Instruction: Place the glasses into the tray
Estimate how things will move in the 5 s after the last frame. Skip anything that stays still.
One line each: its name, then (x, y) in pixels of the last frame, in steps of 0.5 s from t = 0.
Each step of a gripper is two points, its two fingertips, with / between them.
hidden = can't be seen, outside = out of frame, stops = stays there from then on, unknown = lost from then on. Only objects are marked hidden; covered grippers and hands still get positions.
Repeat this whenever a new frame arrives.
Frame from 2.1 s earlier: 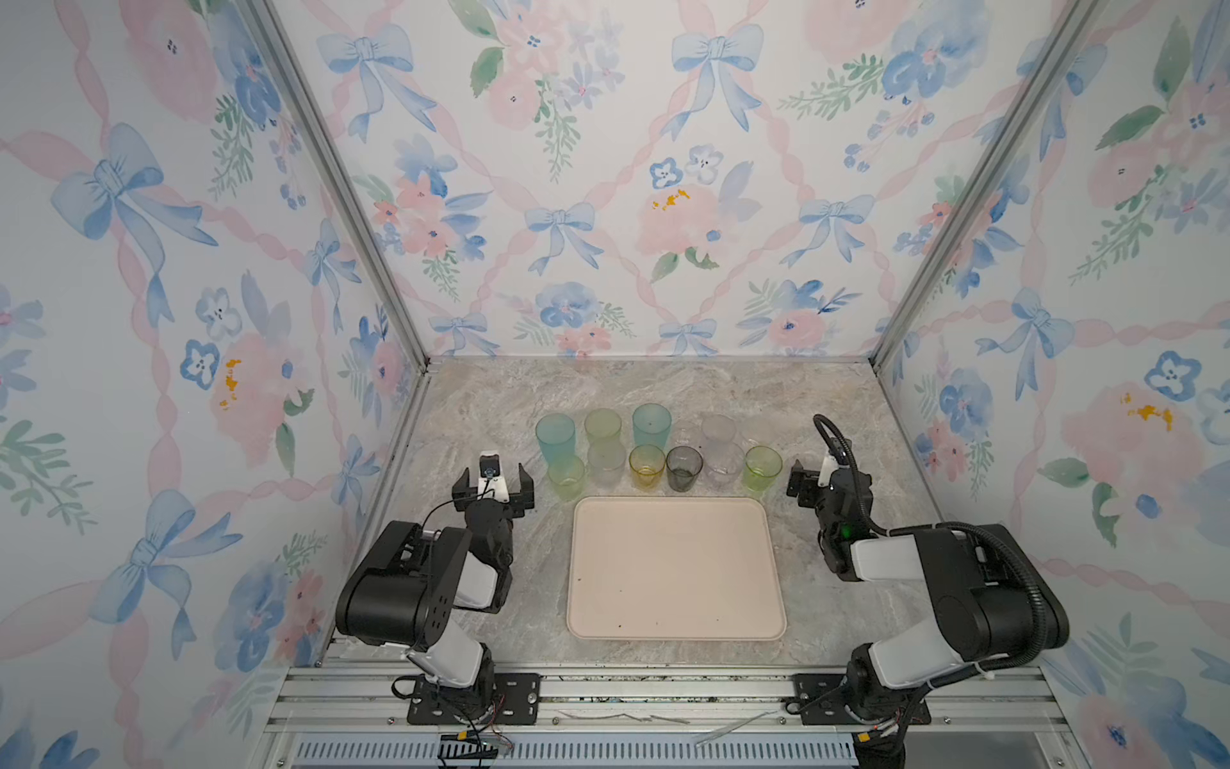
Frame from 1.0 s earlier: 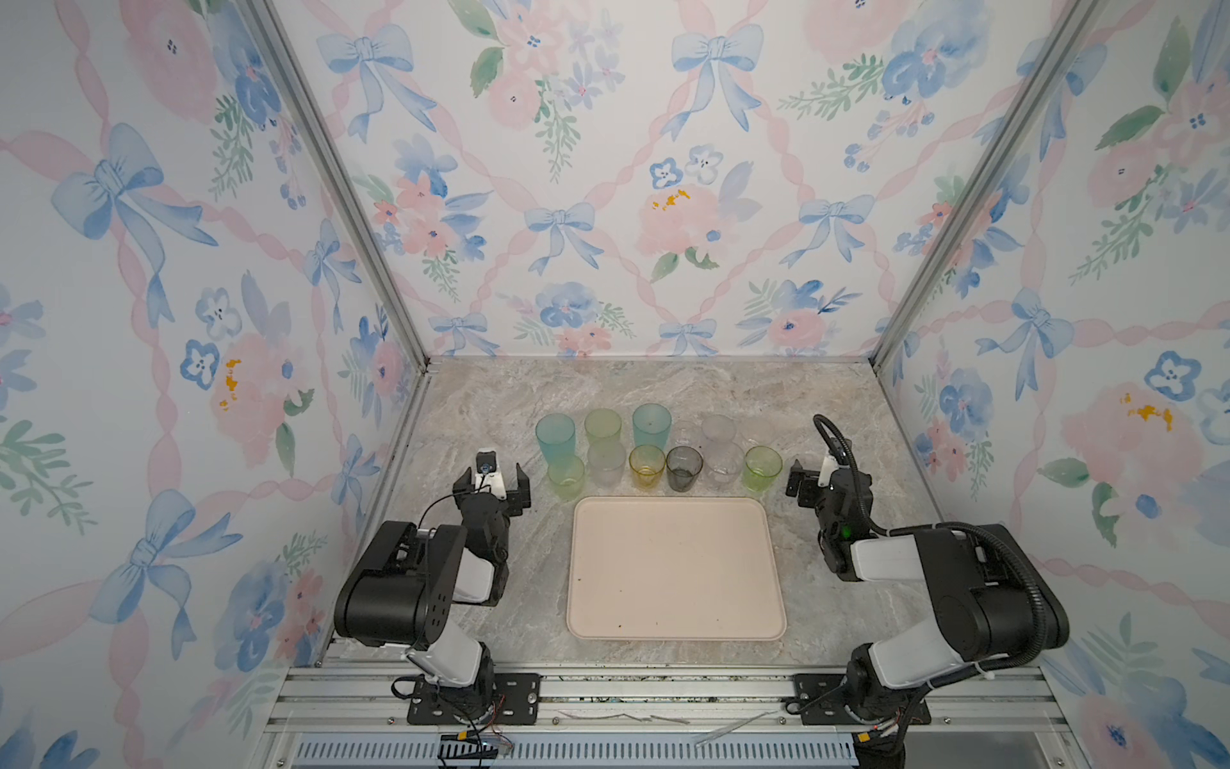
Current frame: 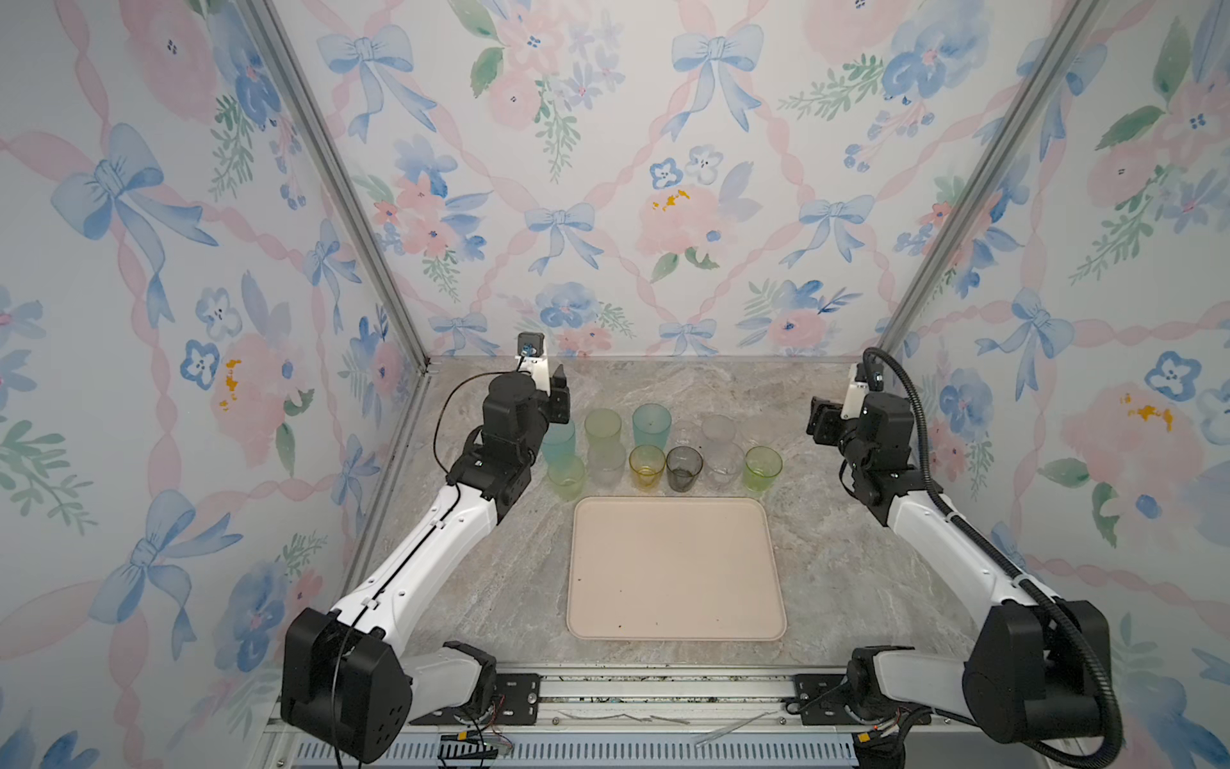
teal glass: (652, 427) (652, 427) (652, 427) (652, 427) (652, 427) (652, 427) (653, 414) (655, 392) (615, 501) (607, 555) (602, 577)
robot's left gripper: (539, 367)/(562, 369) (566, 378)/(581, 381) (621, 395)/(631, 398) (637, 399)/(647, 403) (637, 406)/(646, 409) (640, 412)/(642, 412) (639, 403)/(640, 404) (637, 378)/(637, 378) (592, 498)/(593, 498) (586, 548)/(587, 548) (582, 564)/(583, 564)
robot's right gripper: (814, 401)/(850, 405) (767, 428)/(794, 428) (752, 436)/(779, 435) (752, 435)/(779, 434) (752, 434)/(778, 434) (749, 437)/(775, 436) (748, 437)/(773, 436) (754, 435)/(780, 433) (722, 452)/(747, 447) (693, 466)/(718, 457) (686, 469)/(711, 459)

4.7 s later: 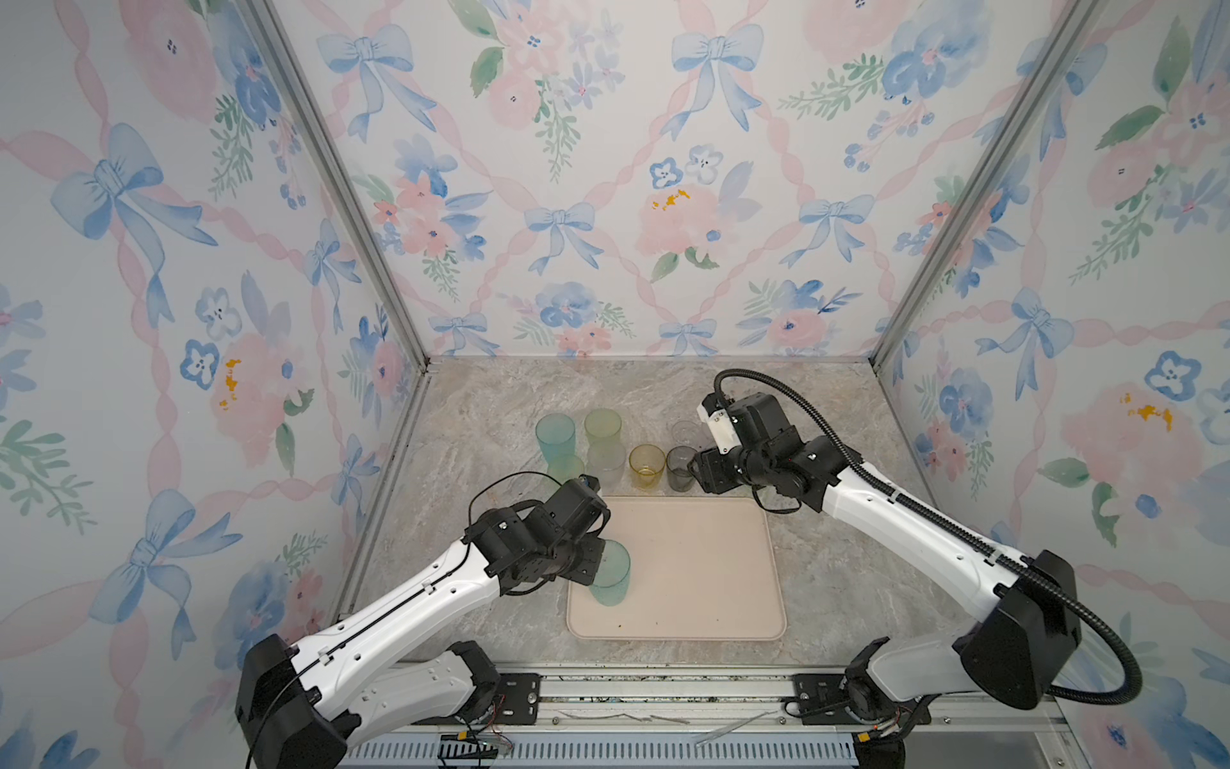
teal glass: (607, 571) (599, 582) (592, 590) stops
robot's left gripper: (586, 556)/(587, 556) (576, 573)/(576, 573) (567, 571)/(578, 573) (568, 556)/(581, 559) (575, 504)/(590, 507) (557, 435)/(571, 436) (536, 416)/(548, 417) (538, 423)/(548, 423) (531, 424)/(541, 425) stops

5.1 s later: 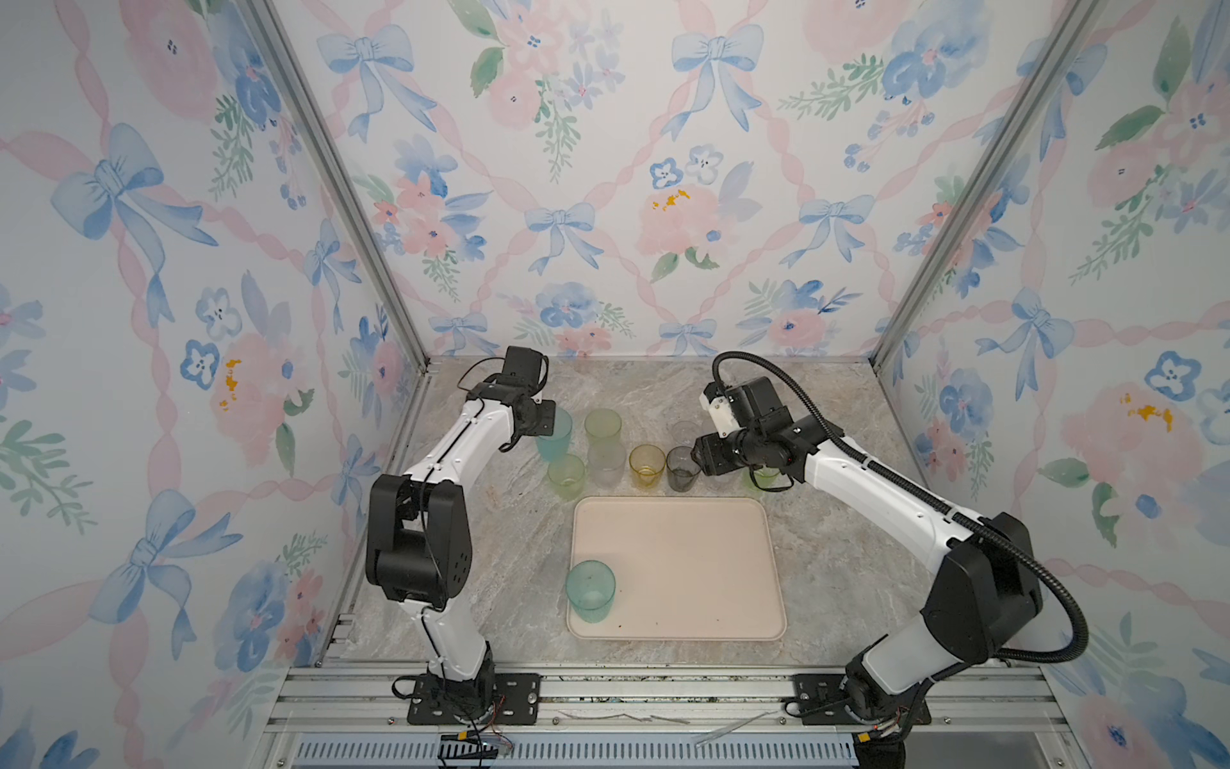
teal glass: (552, 434) (577, 406) (604, 487) (598, 536) stops
robot's left gripper: (534, 422)/(536, 422) (557, 400)/(557, 400) (591, 475)/(592, 475) (577, 522)/(578, 523) (577, 527)/(577, 527) (577, 528)/(579, 528) (575, 526)/(584, 529) (568, 516)/(580, 519) (569, 453)/(582, 455) (589, 449)/(602, 451) (586, 443)/(597, 445)

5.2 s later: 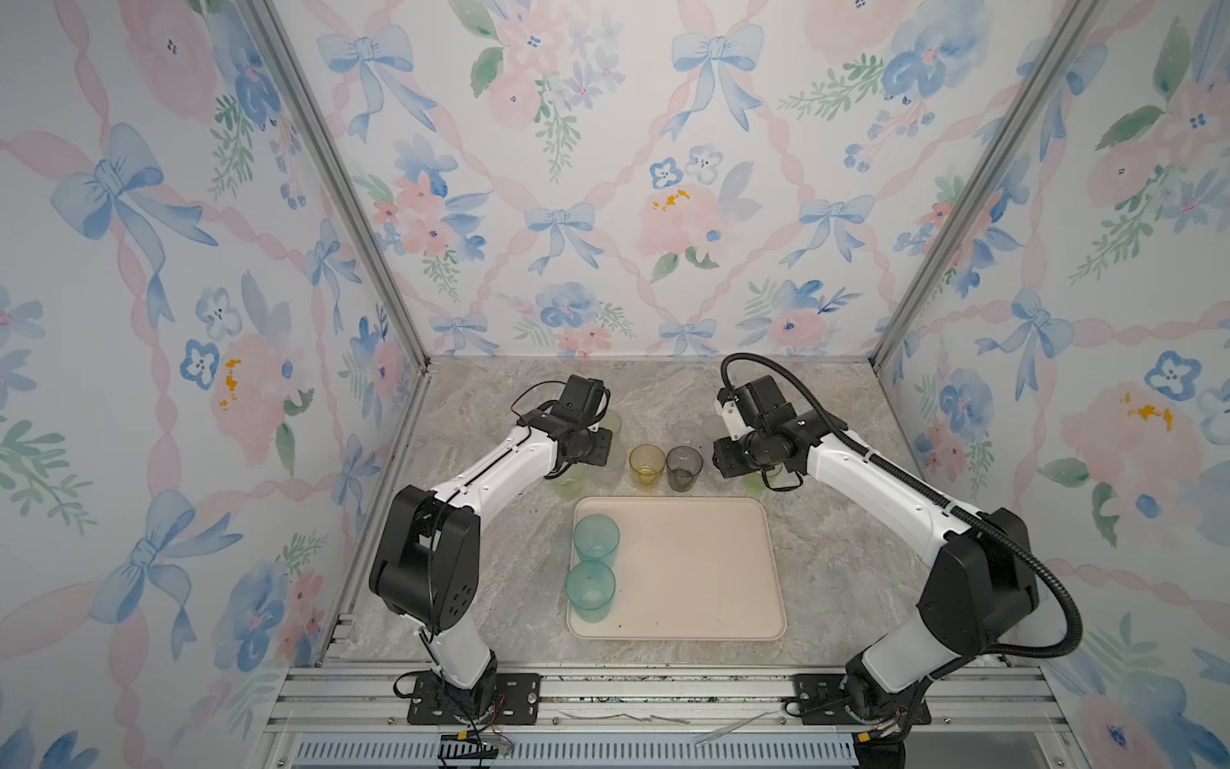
frosted clear glass: (605, 463) (605, 463) (605, 463) (605, 460) (605, 453) (606, 469) (602, 489) (599, 499) stops
robot's left gripper: (588, 446)/(599, 448) (587, 447)/(597, 449) (588, 448)/(594, 449) (592, 449)/(593, 449) (590, 438)/(590, 438) (591, 469)/(592, 470) (586, 489)/(587, 489) (582, 491)/(583, 491) (578, 491)/(585, 493) (571, 484)/(581, 486) (577, 429)/(588, 431)

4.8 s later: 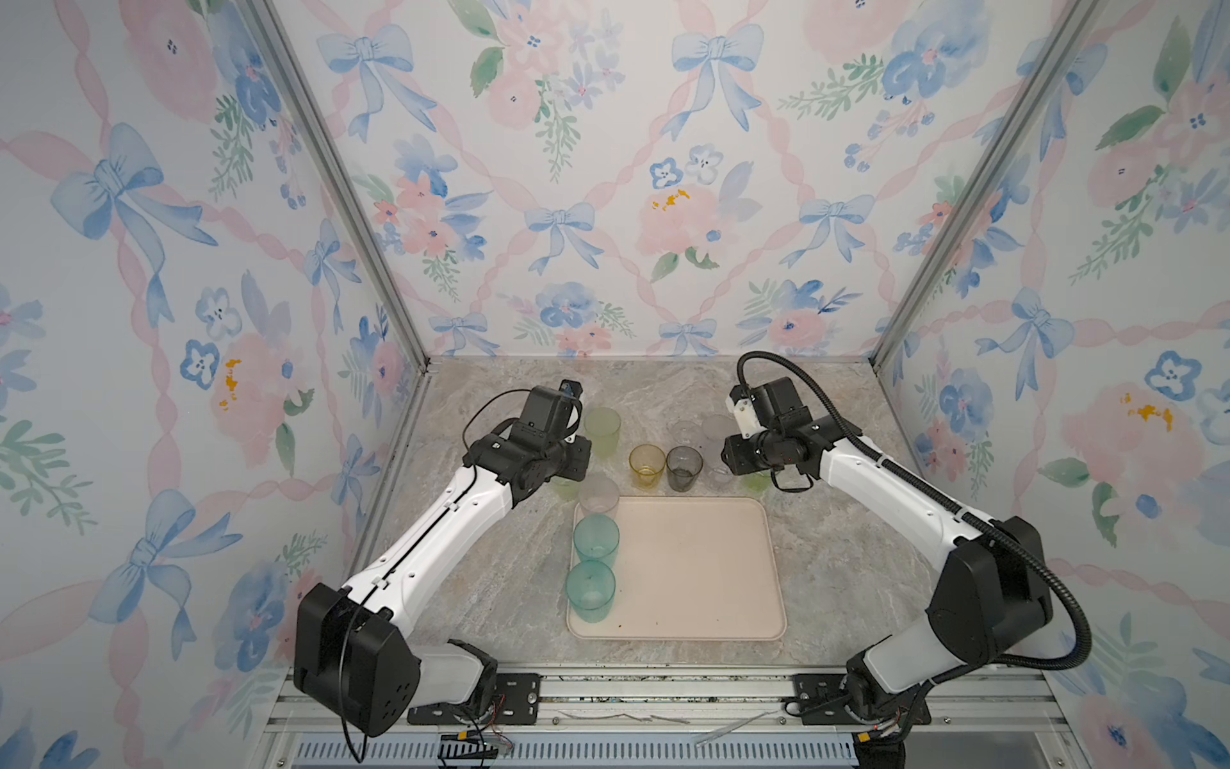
clear glass: (721, 463) (721, 463) (720, 463) (720, 462) (719, 462) (719, 460) (717, 453) (690, 473) (674, 489) (658, 504) (650, 507)
robot's left gripper: (569, 449)/(581, 452) (595, 435)/(607, 437) (600, 437)/(612, 439) (600, 437)/(612, 440) (600, 439)/(612, 441) (597, 438)/(609, 440) stops
robot's right gripper: (724, 457)/(740, 453) (733, 451)/(745, 448) (736, 450)/(748, 447) (736, 451)/(744, 450) (738, 452)/(740, 452) (739, 452)/(741, 452) (739, 445)/(740, 444) (706, 462)/(708, 461) (695, 475)/(696, 474) (676, 494)/(677, 493) (664, 490)/(665, 489)

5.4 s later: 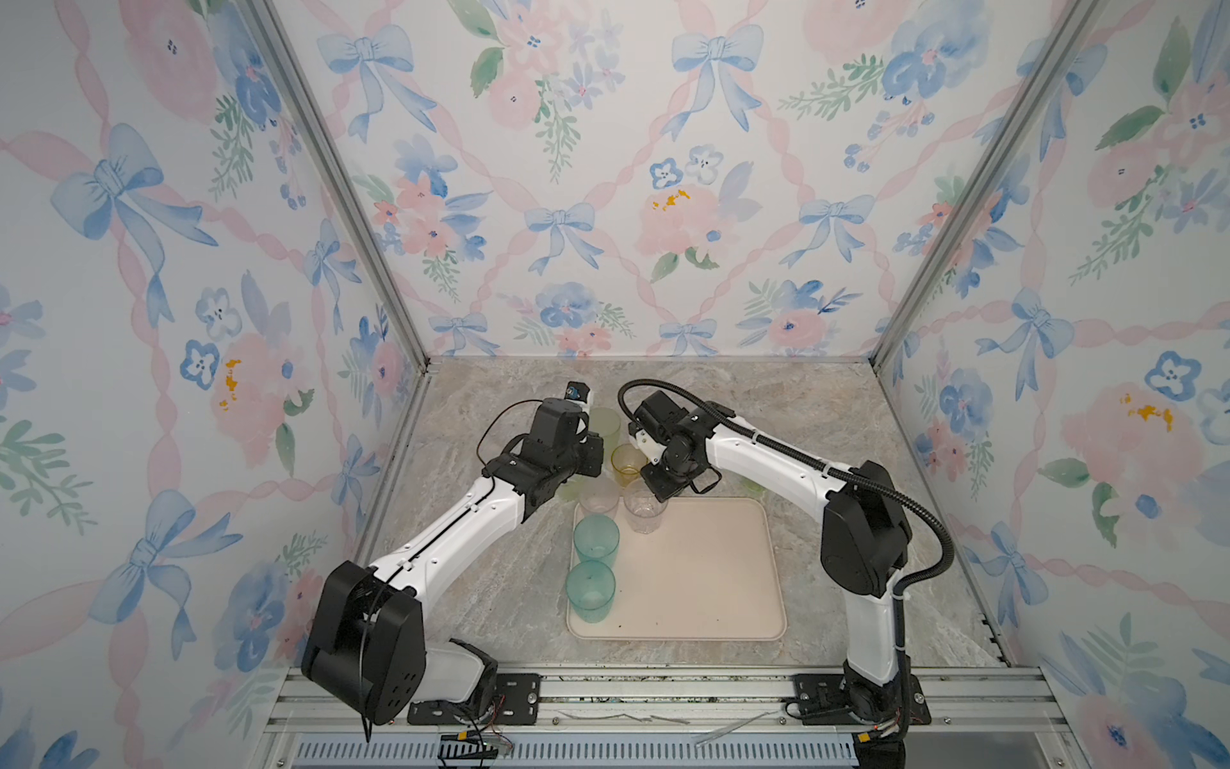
robot's left gripper: (587, 440)/(599, 441) (585, 440)/(598, 442) (583, 441)/(597, 443) (590, 438)/(602, 440) (622, 428)/(632, 431) (618, 430)/(629, 433) (604, 433)/(615, 435) (599, 436)/(610, 439) stops
robot's right gripper: (659, 489)/(660, 488) (656, 488)/(657, 487) (652, 490)/(662, 483) (688, 437)/(703, 431) (738, 418)/(751, 416) (739, 404)/(751, 403) (733, 412)/(744, 410) (727, 416)/(738, 414) (720, 418)/(731, 415) stops

